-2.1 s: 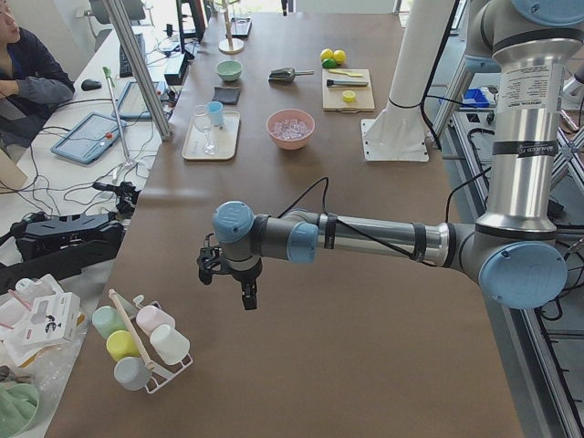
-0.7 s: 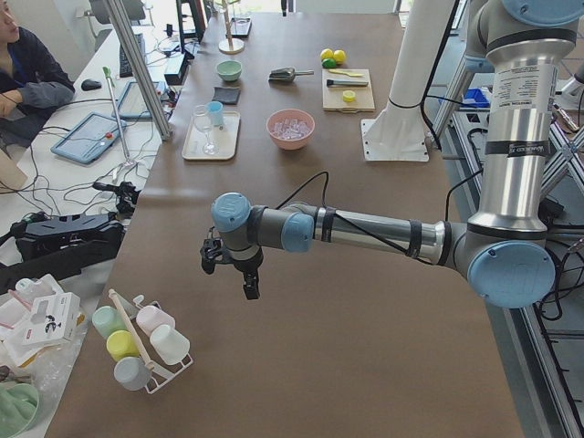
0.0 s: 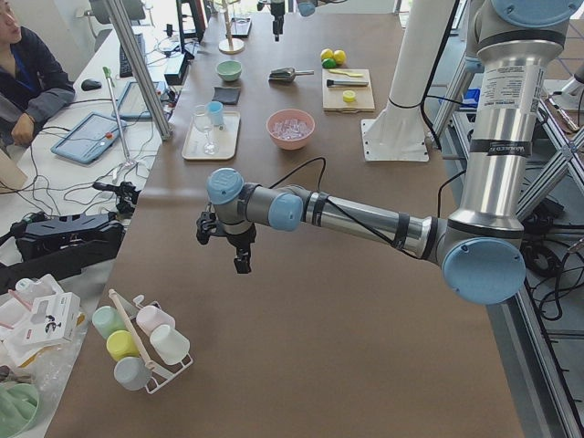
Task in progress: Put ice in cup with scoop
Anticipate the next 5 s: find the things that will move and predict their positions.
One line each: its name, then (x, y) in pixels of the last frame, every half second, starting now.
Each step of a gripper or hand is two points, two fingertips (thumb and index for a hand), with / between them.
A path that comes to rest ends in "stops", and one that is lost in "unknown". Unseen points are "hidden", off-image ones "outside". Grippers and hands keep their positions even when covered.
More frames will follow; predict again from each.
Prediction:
metal scoop: (287, 75) (287, 75) (287, 75) (287, 75) (286, 74) (285, 73) (284, 69) (284, 63) (283, 58) (284, 59) (286, 61)
left gripper: (244, 274)/(243, 269) (247, 235)/(242, 231) (252, 203)/(245, 199) (260, 181)/(253, 176) (264, 172)/(257, 167) (267, 166)/(259, 161) (271, 161)/(263, 157) (276, 156)/(268, 153) (280, 152)/(272, 150) (282, 149)/(274, 148) (284, 148)/(276, 146)
right gripper: (277, 41)/(277, 38) (289, 58)/(289, 54) (298, 70)/(298, 67) (305, 77)/(305, 74) (307, 77)/(307, 74) (307, 76)/(307, 72) (307, 69)/(306, 66) (307, 60)/(306, 57) (307, 51)/(305, 48) (302, 45)/(299, 43) (295, 39)/(291, 39)
person's hand: (17, 134)/(20, 144) (18, 135)/(21, 145) (18, 135)/(22, 145) (18, 135)/(22, 145) (18, 135)/(22, 145) (18, 135)/(22, 145) (14, 121)/(17, 130) (9, 102)/(9, 110) (3, 82)/(2, 89) outside outside

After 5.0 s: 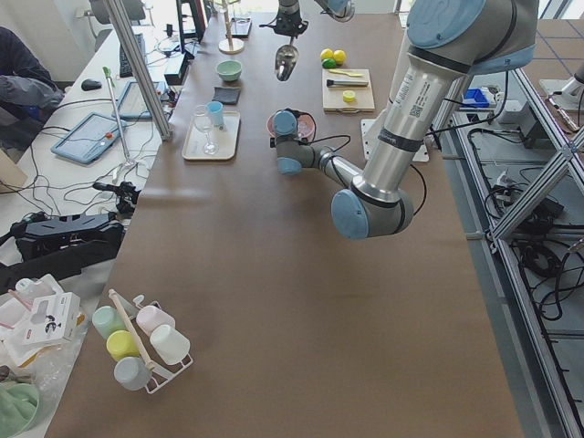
metal scoop: (287, 61) (292, 73) (299, 88) (298, 92) (297, 94) (294, 95) (292, 97) (290, 99) (288, 101) (286, 104) (284, 107)
right gripper: (295, 38)/(290, 38) (296, 52)/(291, 52) (300, 70)/(295, 70) (299, 76)/(294, 76) (297, 78)/(292, 78) (294, 79)/(290, 79) (292, 80)/(288, 80) (290, 83)/(285, 83) (288, 87)/(283, 87) (286, 90)/(281, 90) (284, 94)/(279, 94)

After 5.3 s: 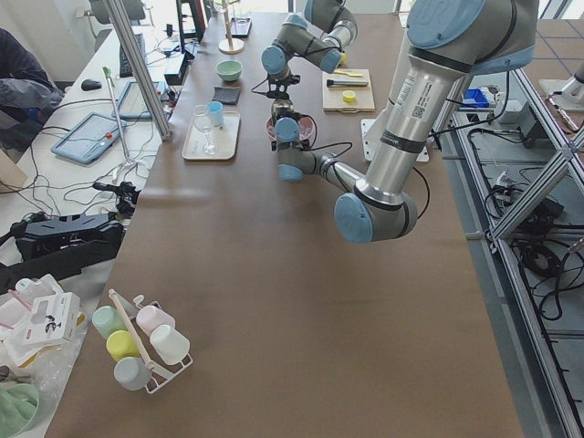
metal scoop: (283, 109) (282, 111) (280, 114) (278, 115) (278, 114) (278, 114) (275, 111) (272, 108) (267, 104) (254, 93) (240, 81)
pink bowl of ice: (290, 131) (289, 131) (285, 131) (281, 130) (280, 130) stops
left gripper: (287, 151)/(277, 150) (286, 151)/(277, 150) (285, 151)/(276, 150) (283, 151)/(273, 150) (276, 151)/(267, 150) (270, 151)/(261, 150) (270, 151)/(261, 149) (269, 151)/(260, 149) (269, 151)/(260, 149) (266, 152)/(257, 150) (263, 154)/(255, 151)
right gripper: (283, 96)/(278, 96) (283, 98)/(278, 98) (283, 100)/(279, 100) (284, 101)/(280, 101) (286, 101)/(282, 100) (288, 100)/(284, 99) (290, 100)/(287, 98) (293, 99)/(289, 97) (294, 98)/(291, 95) (281, 88)/(279, 85) (268, 78)/(267, 75)

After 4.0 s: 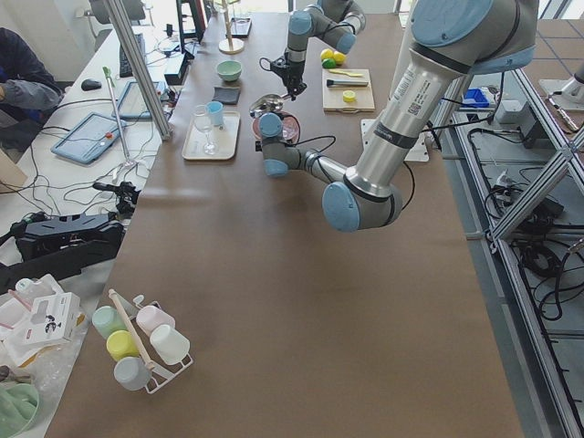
metal scoop: (268, 105) (254, 93) (241, 82) (228, 71) (227, 74) (225, 77) (232, 80) (235, 80) (232, 78) (227, 77) (229, 62)
left gripper: (269, 151)/(260, 149) (266, 152)/(258, 150) (264, 154)/(255, 151) (260, 157)/(251, 154) (246, 178)/(237, 174) (233, 199)/(222, 195) (224, 243)/(213, 240) (229, 274)/(218, 271) (234, 290)/(223, 287) (240, 296)/(229, 294) (241, 298)/(230, 297)
right gripper: (295, 99)/(292, 96) (282, 89)/(280, 85) (269, 78)/(268, 75) (257, 69)/(256, 66) (255, 70)/(254, 66) (253, 70)/(252, 67) (259, 72)/(258, 68) (262, 70)/(260, 66) (258, 66)/(257, 63) (251, 63)/(249, 59) (254, 51)/(253, 47)

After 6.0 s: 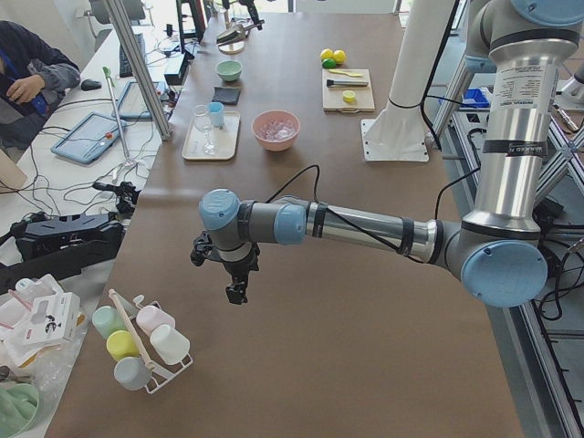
metal scoop: (234, 35) (257, 41) (274, 50) (280, 63) (286, 75) stops
left gripper: (242, 304)/(232, 302) (252, 312)/(243, 311) (256, 318)/(248, 317) (252, 321)/(244, 319) (249, 323)/(240, 322) (249, 331)/(239, 330) stops
right gripper: (260, 27)/(259, 24) (284, 36)/(283, 32) (300, 46)/(299, 43) (305, 58)/(304, 55) (310, 70)/(309, 68) (308, 75)/(306, 71) (301, 69)/(299, 65) (286, 51)/(286, 48) (276, 38)/(276, 36) outside outside
person's hand: (13, 87)/(7, 96) (33, 91)/(29, 98) (45, 93)/(41, 99) stops

